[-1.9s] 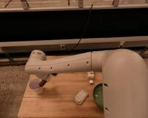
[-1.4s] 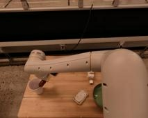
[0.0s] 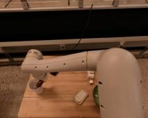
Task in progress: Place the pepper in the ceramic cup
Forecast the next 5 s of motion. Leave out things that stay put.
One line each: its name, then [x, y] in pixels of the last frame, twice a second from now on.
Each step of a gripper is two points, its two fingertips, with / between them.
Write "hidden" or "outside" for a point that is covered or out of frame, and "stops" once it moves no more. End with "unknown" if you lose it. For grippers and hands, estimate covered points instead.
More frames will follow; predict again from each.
red pepper: [42, 81] [41, 81] [40, 81] [39, 80] [38, 80] [37, 80] [37, 81] stops
robot's right gripper: [44, 82]/[43, 81] [43, 82]/[42, 82] [43, 82]/[42, 81] [42, 81]/[41, 81] [40, 81]/[39, 81] [40, 81]/[39, 81] [39, 82]/[38, 81] [40, 82]/[39, 81] [41, 82]/[39, 81] stops

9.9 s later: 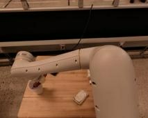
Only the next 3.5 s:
red pepper: [40, 81] [40, 81] [40, 81] [41, 81] [38, 80] [36, 80] [35, 80] [35, 84]
robot's right gripper: [43, 83]/[42, 82] [43, 83]/[42, 82] [44, 83]/[42, 82] [44, 83]/[42, 82] [42, 83]/[39, 82] [41, 83]/[37, 81] [44, 85]/[31, 78] [44, 85]/[34, 78]

